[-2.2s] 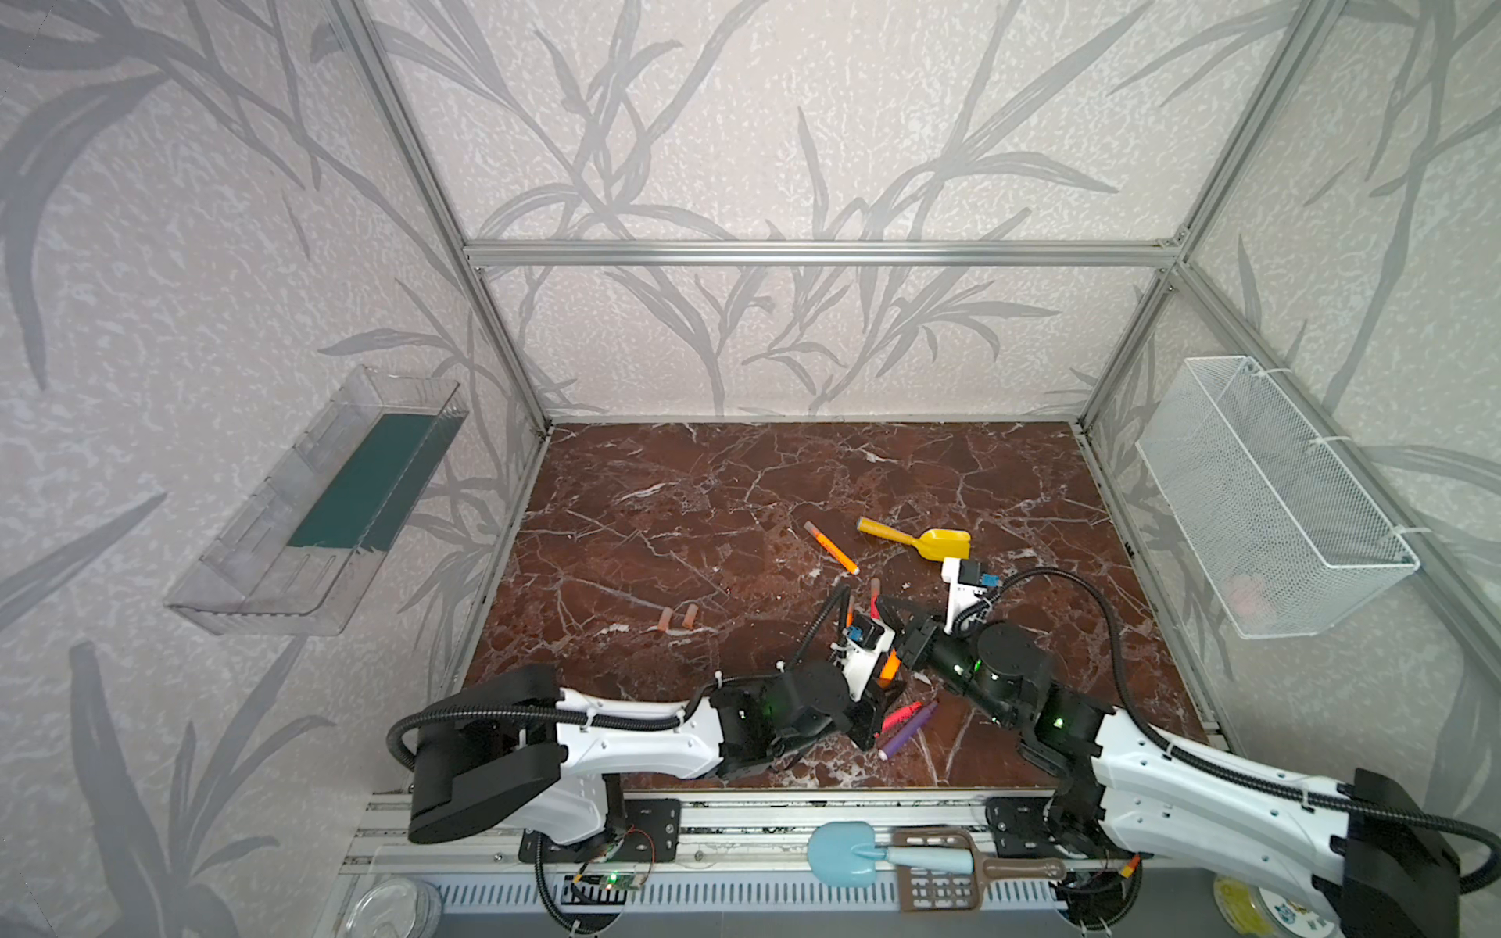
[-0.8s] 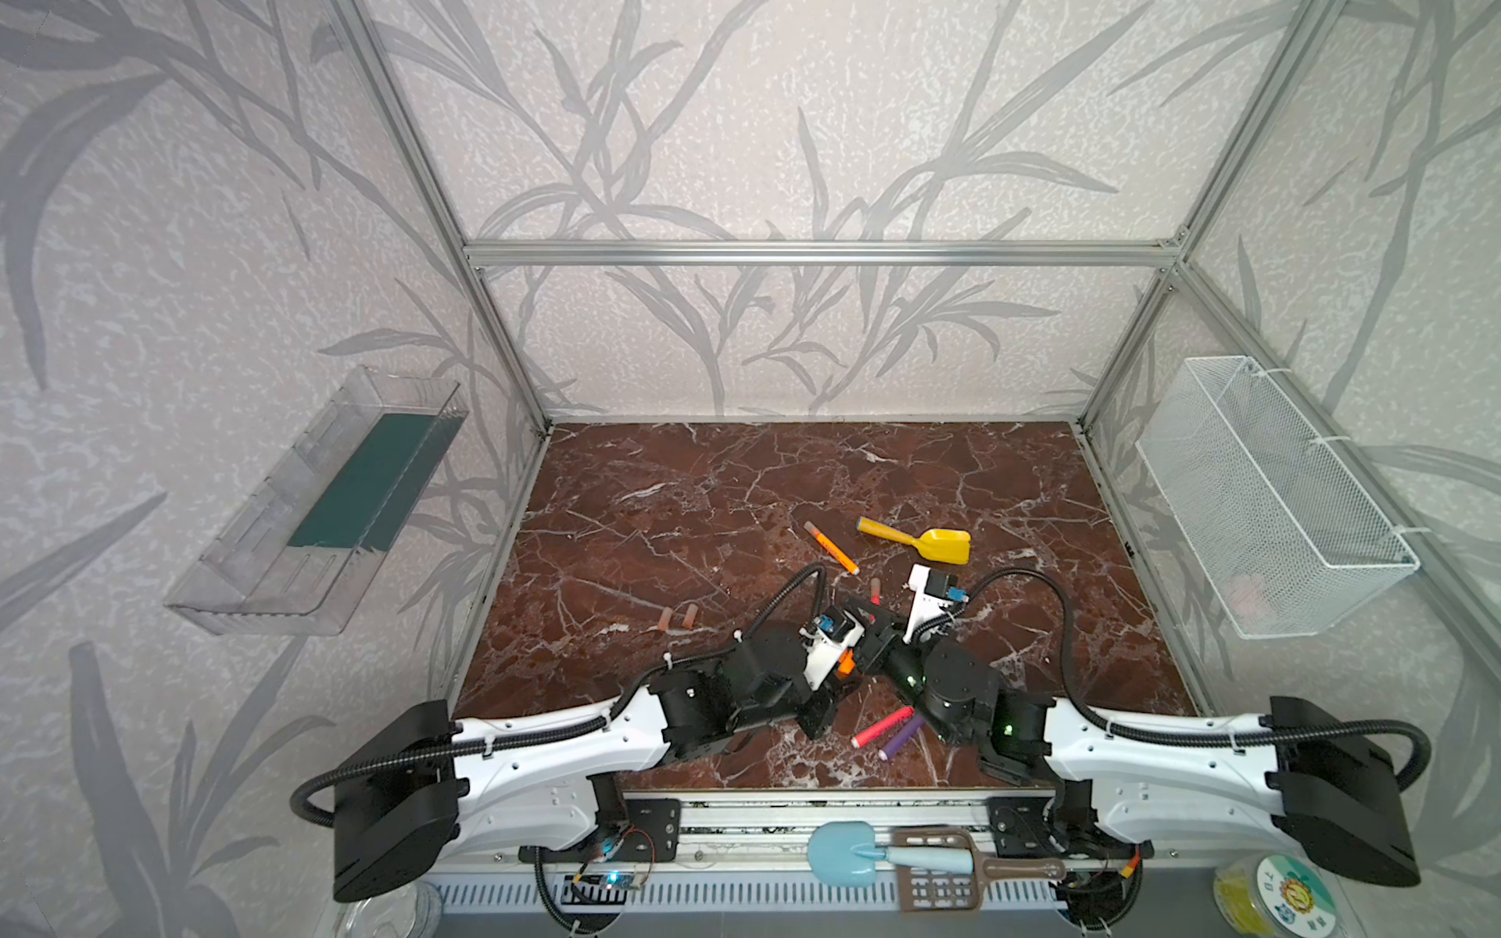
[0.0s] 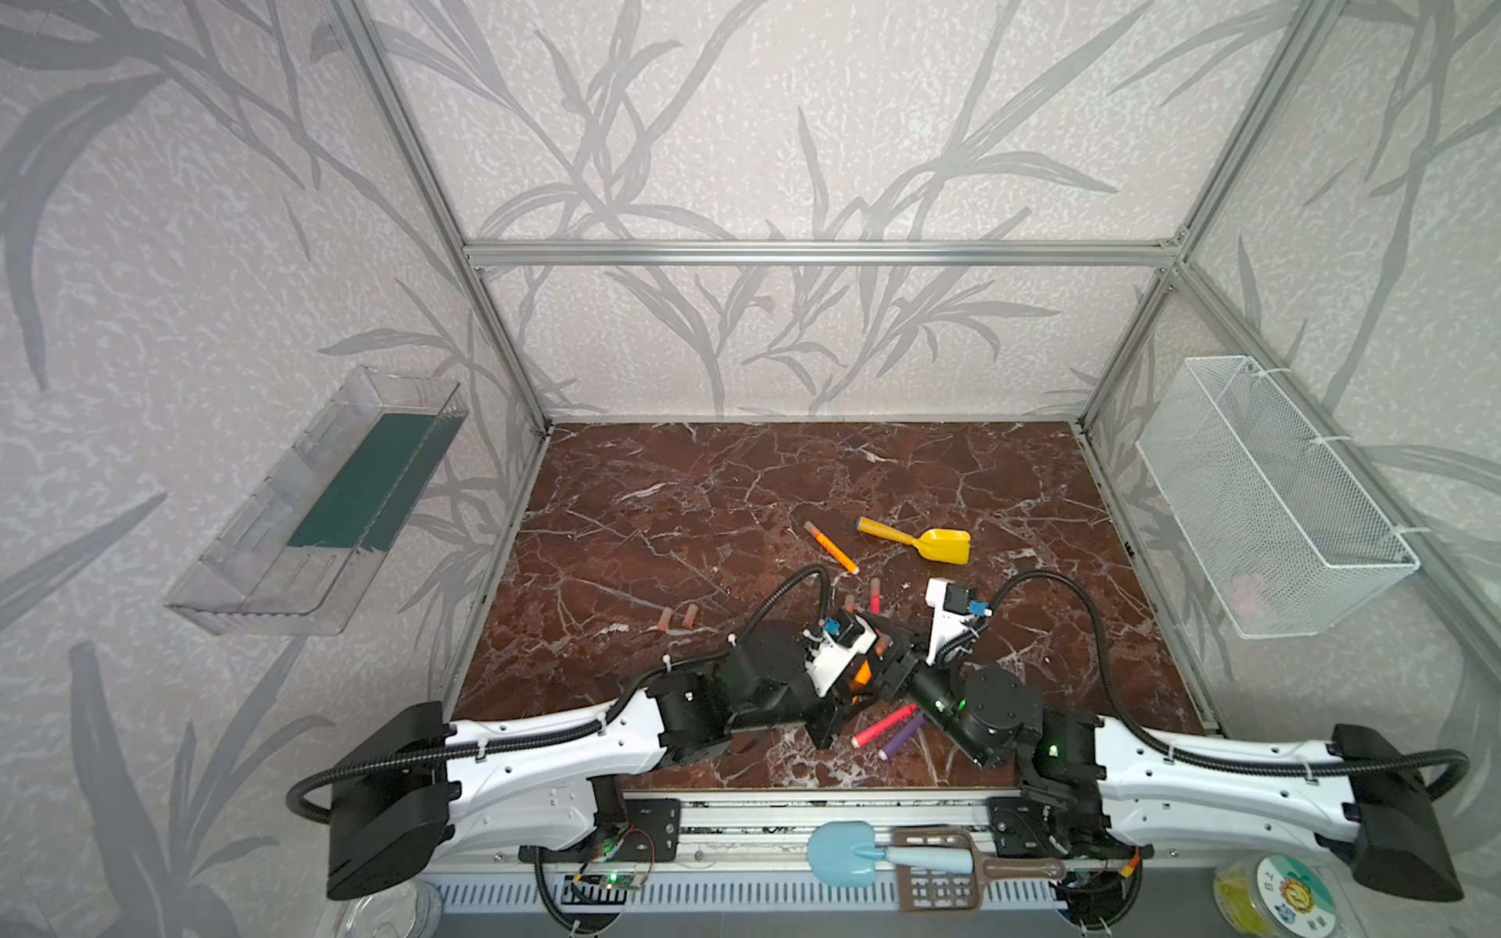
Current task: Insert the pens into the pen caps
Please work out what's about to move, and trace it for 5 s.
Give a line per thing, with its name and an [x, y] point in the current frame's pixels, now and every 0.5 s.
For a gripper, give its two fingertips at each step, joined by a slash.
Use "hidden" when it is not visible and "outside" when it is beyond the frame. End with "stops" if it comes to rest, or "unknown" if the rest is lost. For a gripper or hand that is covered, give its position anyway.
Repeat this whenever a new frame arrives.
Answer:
orange pen: [858, 678] [868, 643] [876, 629] [878, 636] [879, 644] [868, 645] [851, 643] stops
translucent pen cap: [879, 645] [881, 615] [886, 609] [893, 604] [900, 598] hidden [854, 605] stops
left gripper: [849, 680]/[865, 689] [855, 660]/[873, 667] [858, 650]/[875, 657] [836, 656]/[859, 664] [811, 663]/[841, 672] [788, 670]/[817, 680] [791, 678]/[816, 688] [806, 691]/[830, 702] [871, 712]/[889, 725] [882, 721]/[895, 736] [879, 722]/[891, 739]
right gripper: [873, 647]/[886, 638] [880, 647]/[894, 634] [870, 651]/[886, 641] [873, 636]/[889, 631] [879, 618]/[896, 618] [863, 628]/[880, 628] [860, 626]/[877, 622] [879, 611]/[897, 601] [931, 597]/[944, 582] [974, 601]/[986, 585] [982, 604]/[993, 588]

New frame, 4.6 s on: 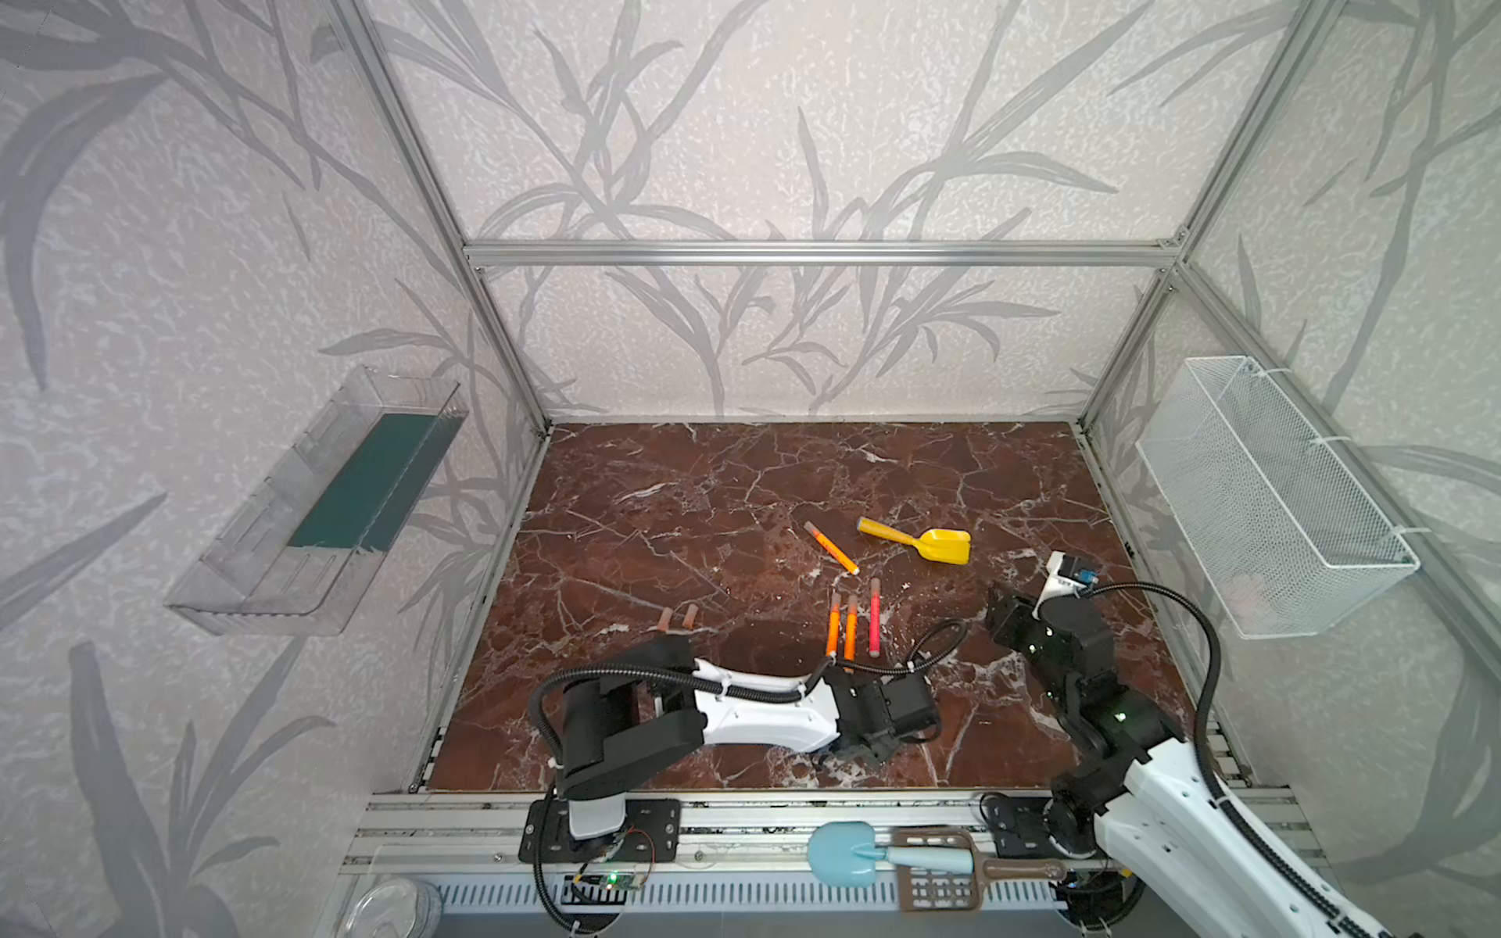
pink pen: hidden hidden hidden hidden [734, 577] [666, 577] [639, 585] stops
left gripper: [882, 722]/[894, 739] [878, 722]/[890, 739] [873, 726]/[881, 737] [873, 709]/[882, 719] [792, 649]/[807, 654] [659, 612]/[675, 612] [634, 620]/[650, 619] stops
right gripper: [985, 603]/[997, 586] [981, 605]/[991, 588] [979, 605]/[988, 589] [942, 590]/[953, 574] [857, 558]/[867, 536] [765, 528]/[769, 497] [734, 508]/[739, 477] [698, 517]/[706, 490] [701, 517]/[712, 495] [705, 516]/[719, 497] [722, 530]/[735, 511]

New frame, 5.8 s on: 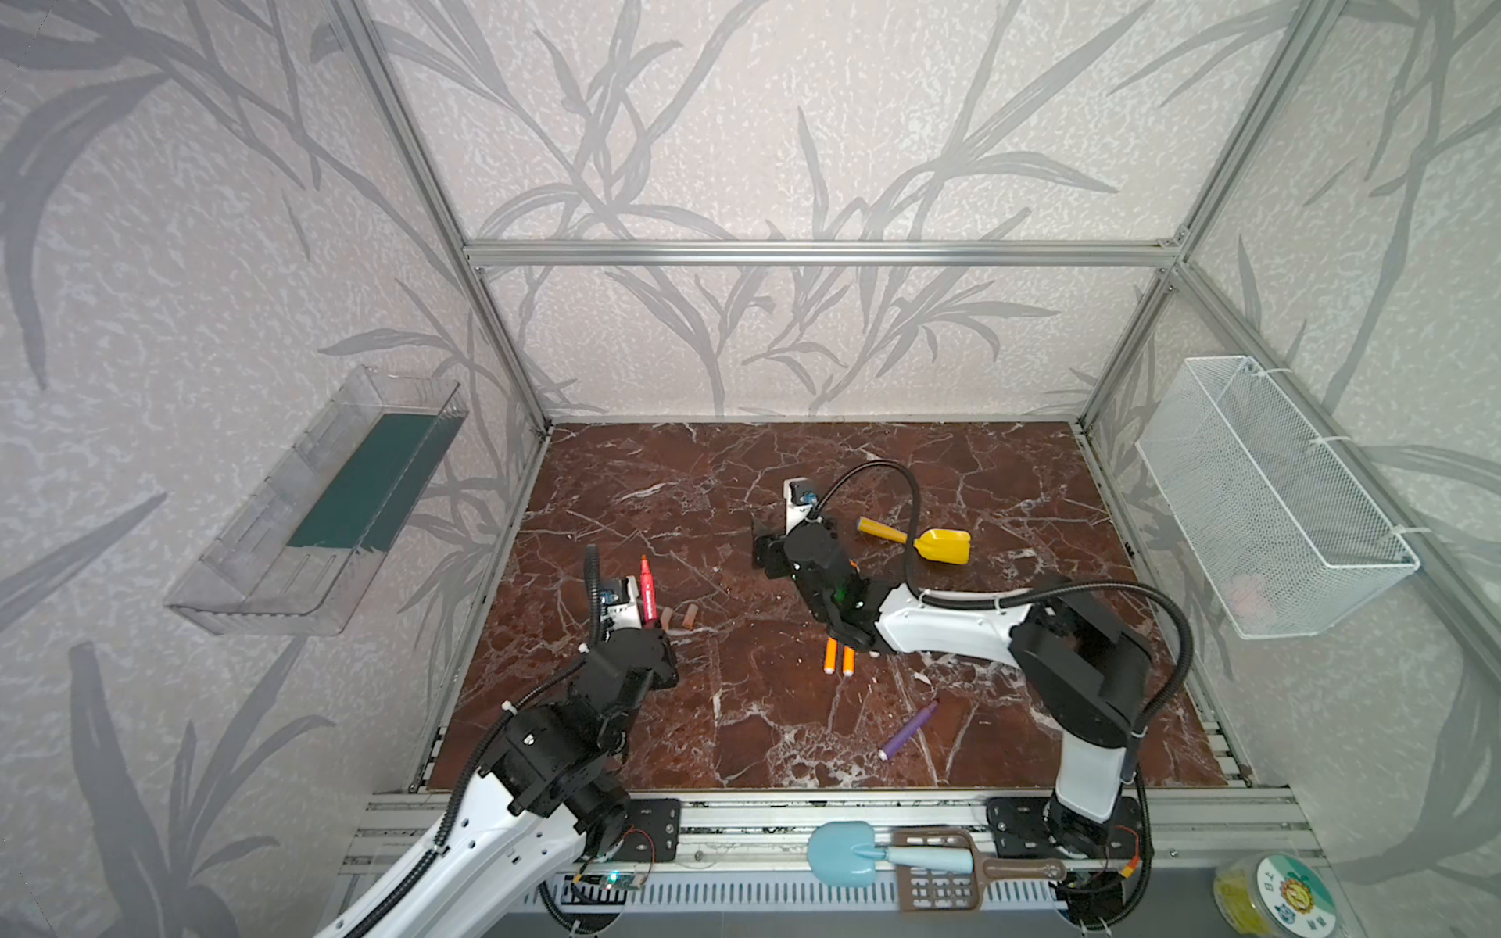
pink pen: [647, 593] [631, 596] [622, 599] [623, 600] [624, 602] [624, 603] [624, 603] [624, 603] [624, 603] [629, 602] [689, 607]
left gripper: [643, 626]/[659, 626] [628, 629]/[644, 628] [620, 631]/[636, 629] [620, 632]/[637, 630] [621, 633]/[638, 631] [622, 633]/[638, 631] [622, 633]/[638, 631] [622, 633]/[638, 631] [622, 633]/[638, 631] [626, 633]/[643, 631] [682, 636]/[698, 637]
right gripper: [753, 558]/[765, 539] [703, 602]/[715, 583] [676, 629]/[687, 610] [682, 630]/[692, 612] [688, 631]/[698, 614] [680, 628]/[692, 611] [671, 626]/[685, 608] [672, 624]/[686, 610] [674, 622]/[687, 610] [686, 614]/[698, 605] [740, 594]/[753, 585]

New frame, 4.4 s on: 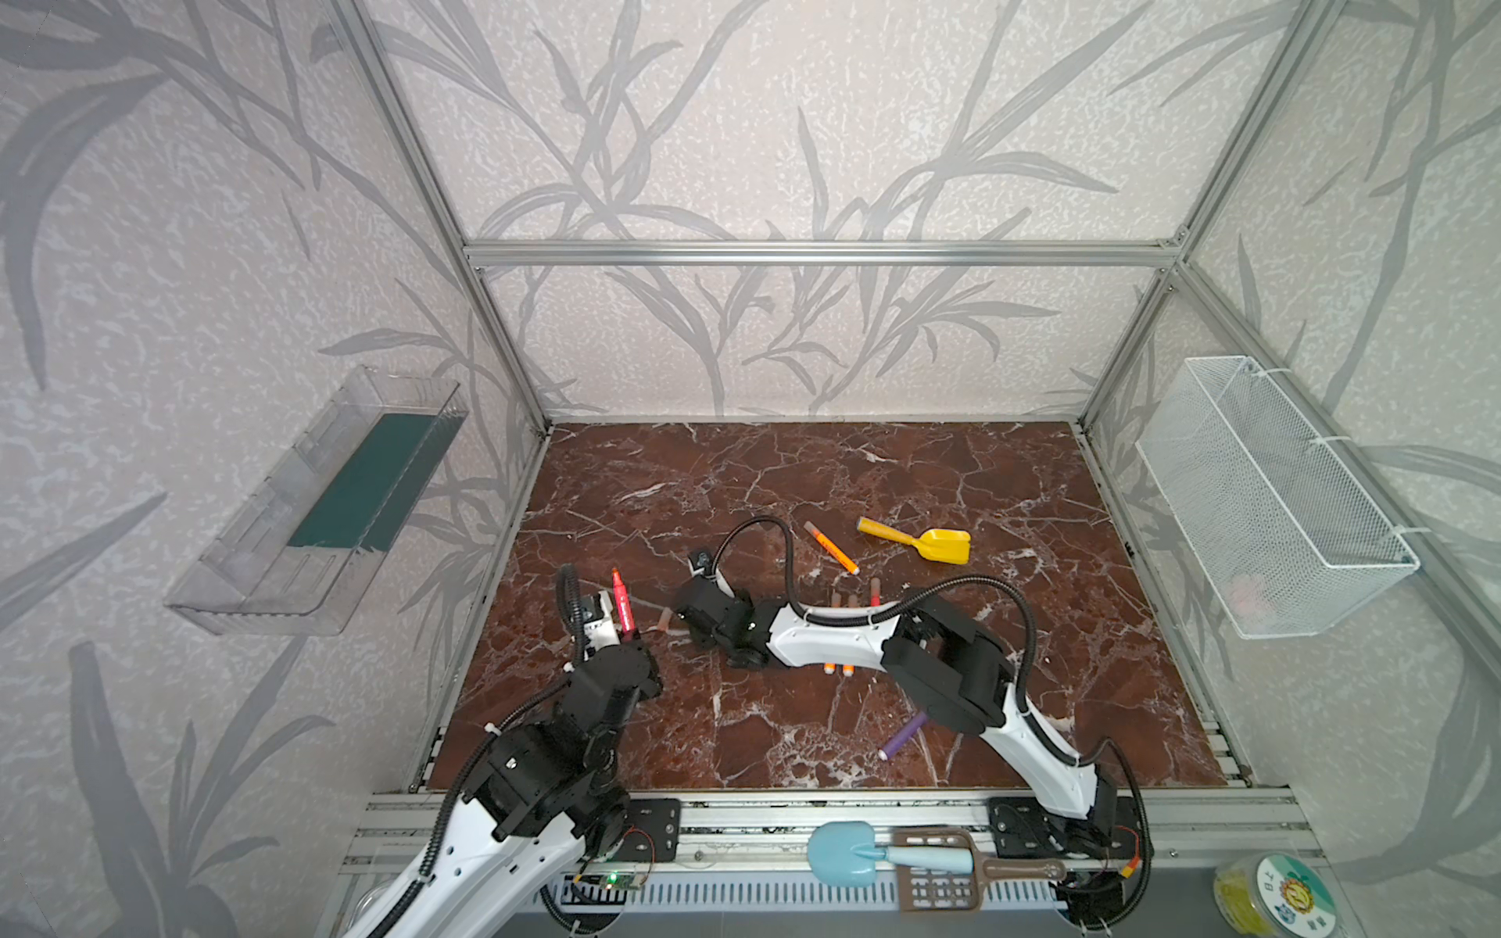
pink pen: [624, 603] [679, 606] [752, 618] [825, 629] [846, 625] [843, 620] [840, 618] [837, 616] stops
left gripper: [622, 633]/[638, 631] [673, 635]/[689, 636] [742, 643]/[757, 646] [812, 651]/[826, 656] [831, 646]/[848, 652] [829, 641]/[846, 646] [827, 639]/[843, 644] [824, 637]/[841, 641] [820, 631]/[837, 636] stops
right gripper: [678, 619]/[690, 610] [734, 595]/[746, 586] [783, 584]/[796, 576] [833, 573]/[846, 566] [848, 571]/[862, 564] [846, 572]/[860, 565] [843, 573]/[857, 566] [841, 576]/[855, 569] [835, 578]/[849, 571] stops

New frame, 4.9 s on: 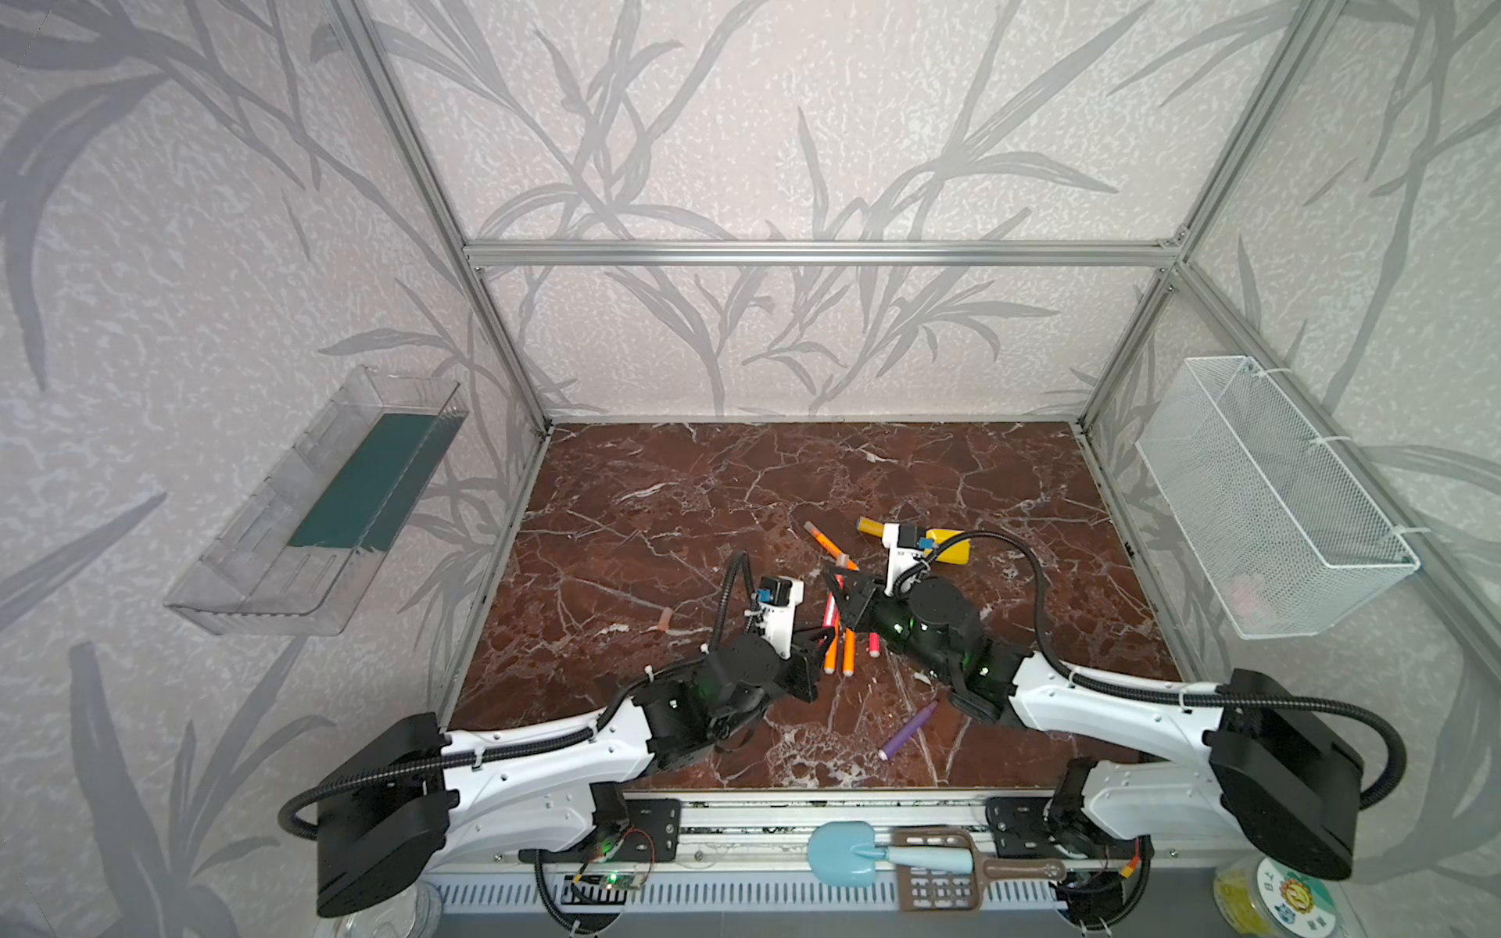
pink pen: [828, 617] [823, 621] [823, 617] [825, 616] [828, 614] [820, 610] [810, 615] [800, 619] stops
translucent pen cap: [837, 577] [833, 582] [830, 584] [835, 577] [840, 570] [833, 561] [821, 569] [809, 577] stops
left gripper: [818, 626]/[835, 631] [814, 626]/[833, 631] [812, 615]/[828, 620] [816, 616]/[832, 620] [821, 617]/[837, 621] [810, 608]/[829, 612] [801, 611]/[820, 616] [793, 614]/[811, 619] stops
right gripper: [828, 577]/[842, 570] [823, 584]/[837, 575] [821, 584]/[835, 577] [825, 576]/[839, 569] [830, 567]/[844, 560] [824, 559]/[838, 552] [813, 564]/[828, 557] [802, 570]/[818, 563] [801, 576]/[817, 569] [801, 581]/[817, 574] [791, 595]/[809, 588]

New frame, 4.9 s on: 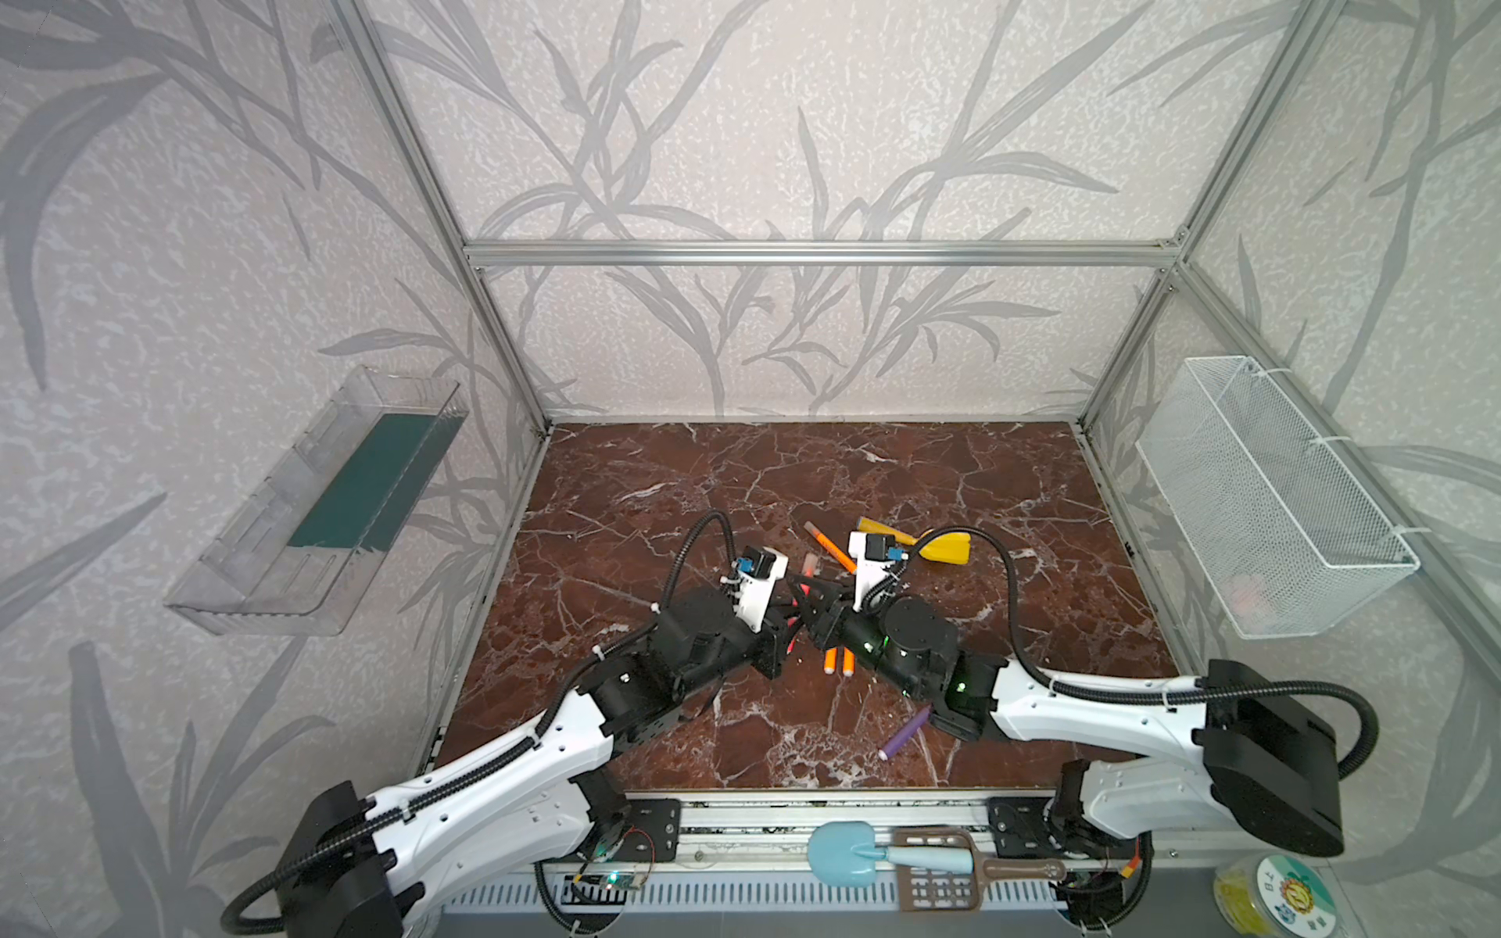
pink pen: [797, 619] [800, 647] [800, 647] [807, 645] hidden hidden hidden hidden [746, 645] stops
translucent pen cap: [809, 570] [804, 610] [804, 604] [809, 600] hidden hidden hidden hidden [746, 610] stops
left gripper: [786, 617]/[804, 621] [765, 633]/[795, 635] [754, 640]/[784, 644] [760, 650]/[787, 655] [771, 656]/[794, 663] [730, 642]/[749, 647] [736, 636]/[756, 641] [767, 646]/[794, 653] [879, 676]/[903, 685] [908, 715]/[924, 735] [904, 727]/[918, 746]
right gripper: [790, 591]/[809, 584] [795, 619]/[811, 617] [793, 623]/[811, 622] [802, 618]/[819, 617] [823, 595]/[840, 586] [860, 591]/[876, 582] [875, 591]/[892, 582] [893, 590]/[908, 579] [942, 586]/[954, 570] [990, 600]/[1005, 581] [998, 602]/[1013, 583]

